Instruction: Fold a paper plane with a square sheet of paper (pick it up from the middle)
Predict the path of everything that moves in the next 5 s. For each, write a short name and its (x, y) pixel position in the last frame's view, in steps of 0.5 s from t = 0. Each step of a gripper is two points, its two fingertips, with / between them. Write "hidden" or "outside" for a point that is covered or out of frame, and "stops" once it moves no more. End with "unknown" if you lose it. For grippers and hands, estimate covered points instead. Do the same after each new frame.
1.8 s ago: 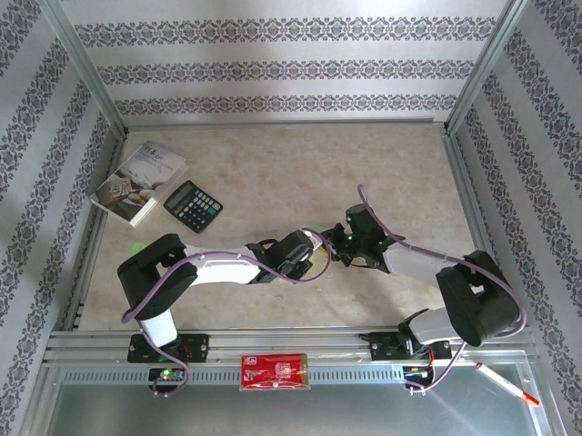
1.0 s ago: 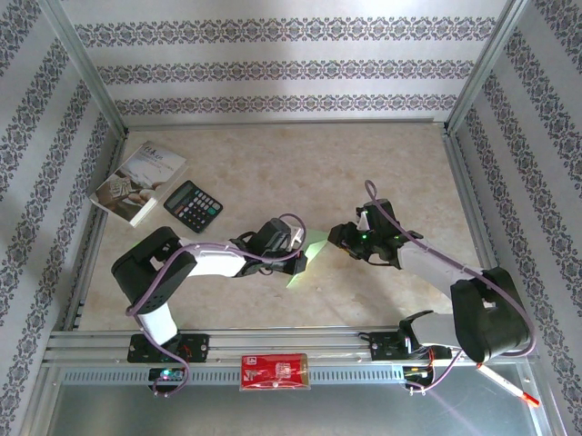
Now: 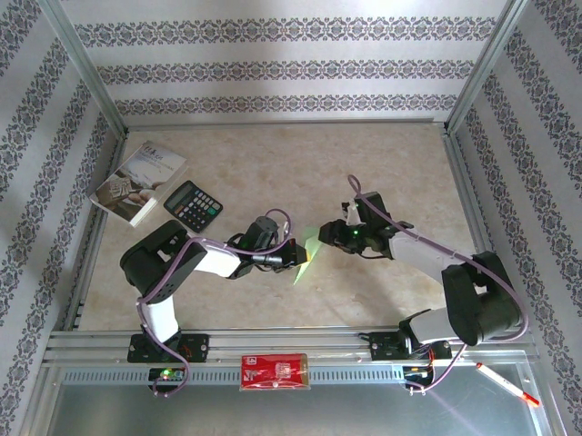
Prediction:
robot's left gripper: (309, 259)/(309, 259) (306, 263)/(306, 263) (308, 261)/(308, 261) (306, 263)/(306, 263) (304, 262)/(304, 262) (302, 261)/(304, 259) (292, 268)/(298, 261) (289, 270)/(304, 265) (289, 273)/(302, 272) (289, 273)/(296, 273) (289, 274)/(293, 273)
robot's right gripper: (319, 238)/(329, 242) (307, 239)/(316, 242) (306, 241)/(314, 243) (300, 244)/(308, 245) (297, 244)/(305, 245) stops

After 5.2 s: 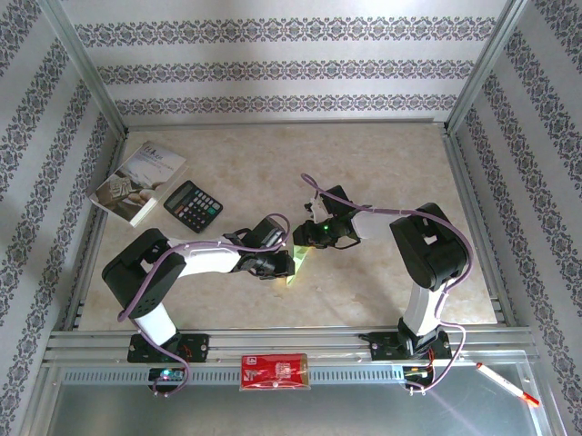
robot's left gripper: (289, 274)/(293, 273) (289, 274)/(293, 273) (289, 274)/(293, 274) (289, 274)/(293, 273) (289, 266)/(297, 265) (301, 261)/(302, 261) (298, 264)/(299, 264) (298, 267)/(299, 267) (299, 270)/(300, 270) (298, 277)/(299, 277) (299, 284)/(300, 284)

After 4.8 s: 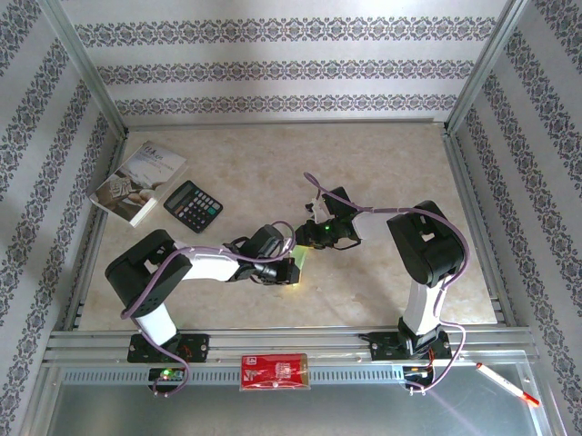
robot's left gripper: (299, 281)/(300, 281) (300, 287)/(300, 287) (299, 293)/(300, 293) (300, 271)/(300, 271) (300, 275)/(300, 275) stops
robot's right gripper: (294, 243)/(298, 244) (294, 243)/(298, 244) (294, 243)/(298, 244) (294, 243)/(298, 244) (293, 243)/(298, 244) (297, 236)/(304, 238) (298, 253)/(301, 254) (296, 258)/(298, 259) (299, 254)/(301, 255) (304, 244)/(306, 245) (309, 233)/(310, 234)

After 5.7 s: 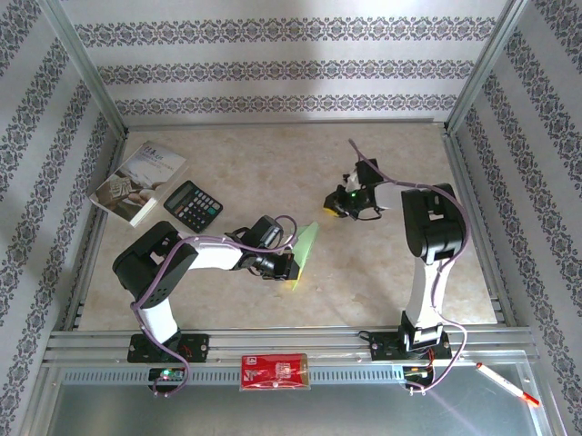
robot's left gripper: (298, 278)/(299, 278) (281, 245)/(290, 242) (274, 248)/(282, 246) (268, 251)/(276, 248) (270, 250)/(278, 247) (261, 249)/(269, 245) (261, 253)/(272, 248) (283, 250)/(294, 245) (287, 249)/(288, 248) (279, 246)/(279, 246) (279, 242)/(281, 240)
robot's right gripper: (324, 208)/(326, 209) (316, 227)/(324, 230) (294, 247)/(320, 251) (293, 242)/(315, 243) (306, 243)/(314, 244) (298, 237)/(298, 237) (309, 249)/(309, 249) stops

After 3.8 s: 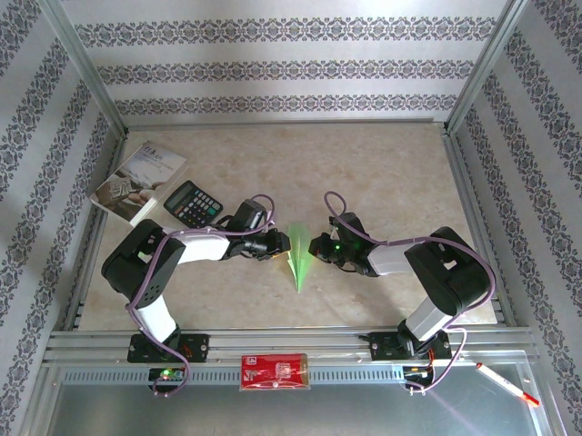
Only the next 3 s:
robot's left gripper: (286, 251)/(291, 249) (280, 248)/(280, 248) (279, 243)/(279, 243) (278, 242)/(282, 239) (254, 225)/(265, 218) (163, 198)/(192, 186) (160, 211)/(189, 204)
robot's right gripper: (309, 249)/(309, 249) (309, 249)/(309, 249) (309, 247)/(309, 247) (306, 245)/(309, 247) (326, 218)/(335, 224) (380, 193)/(413, 200) (386, 197)/(418, 202)

